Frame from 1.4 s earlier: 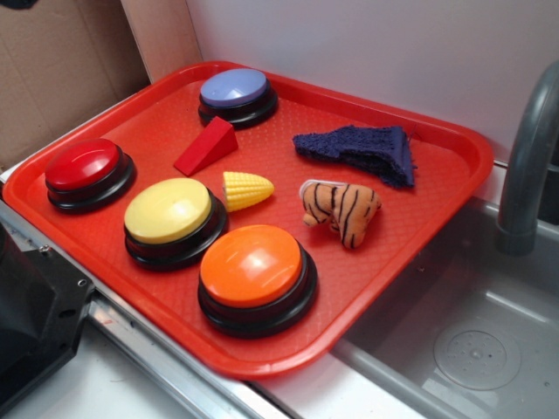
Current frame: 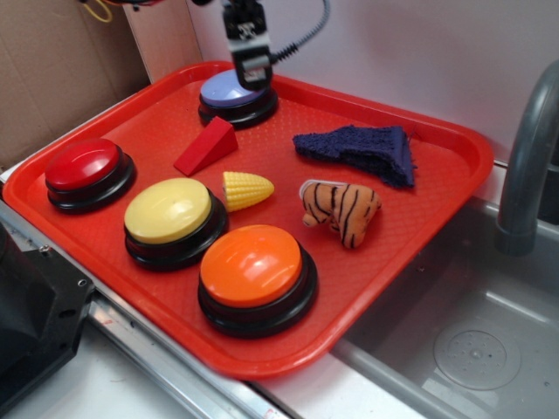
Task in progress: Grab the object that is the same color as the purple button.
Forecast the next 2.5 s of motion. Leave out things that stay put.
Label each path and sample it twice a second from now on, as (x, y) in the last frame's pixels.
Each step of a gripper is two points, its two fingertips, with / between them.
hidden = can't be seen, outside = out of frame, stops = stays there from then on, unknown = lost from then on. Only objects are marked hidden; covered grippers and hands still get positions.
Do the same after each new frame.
dark purple cloth: (362, 152) (362, 152) (362, 152) (368, 150) (351, 150) (280, 86)
orange striped plush tiger: (341, 209) (341, 209) (340, 207) (345, 226) stops
robot's right gripper: (255, 44)/(265, 82) (307, 123)/(308, 163) (325, 143)/(329, 186) (336, 132)/(344, 172) (346, 146)/(352, 167) (246, 94)/(261, 109)

